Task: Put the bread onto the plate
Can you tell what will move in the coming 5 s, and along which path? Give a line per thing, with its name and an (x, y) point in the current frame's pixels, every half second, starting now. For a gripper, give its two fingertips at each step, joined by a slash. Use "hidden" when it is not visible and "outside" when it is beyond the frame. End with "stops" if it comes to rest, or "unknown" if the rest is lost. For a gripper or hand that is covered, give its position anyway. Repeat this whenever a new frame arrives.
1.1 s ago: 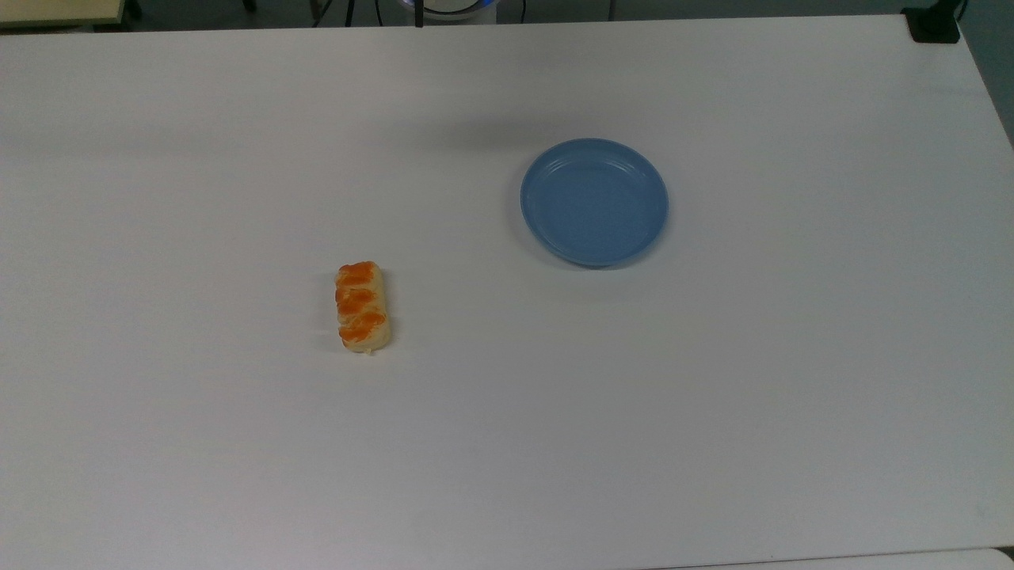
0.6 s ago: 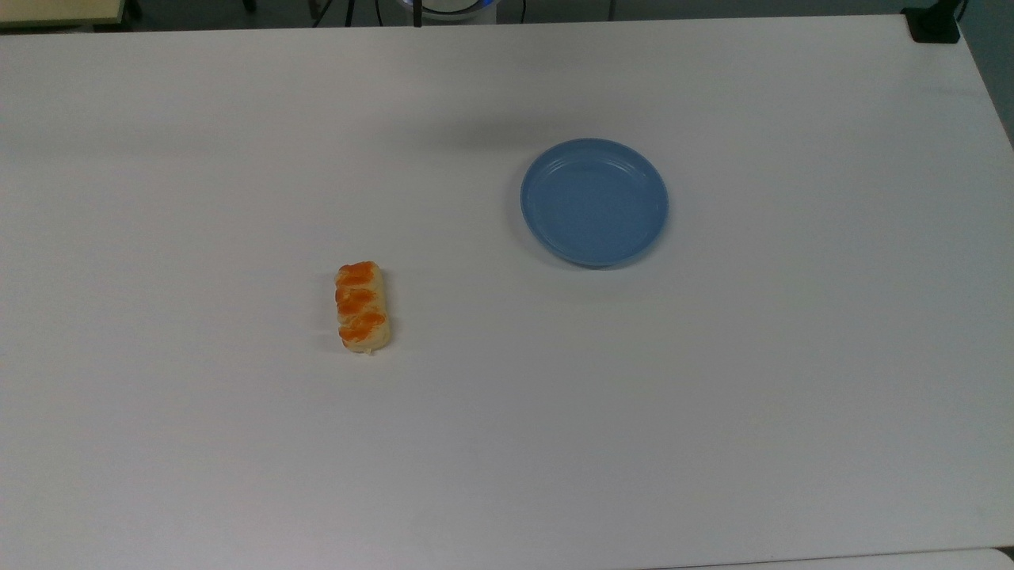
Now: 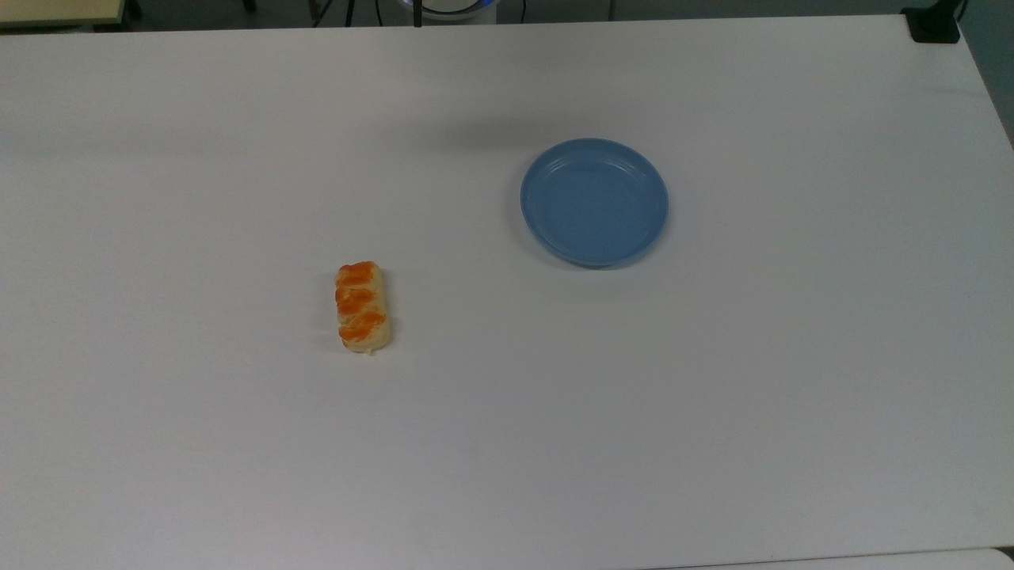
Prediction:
toasted bread: (363, 307) (363, 307) (363, 307) (363, 307) (370, 305) (442, 253) (536, 209) (582, 199) stops
black robot gripper: (315, 27)/(418, 27) (319, 101)/(418, 102) (323, 229)/(411, 222) (336, 306)/(410, 301) (348, 324)/(397, 320) (422, 271)/(466, 266) (516, 227)/(557, 222) (564, 211)/(606, 212) (566, 211)/(623, 215) (541, 192)/(616, 198) (476, 132)/(562, 141)

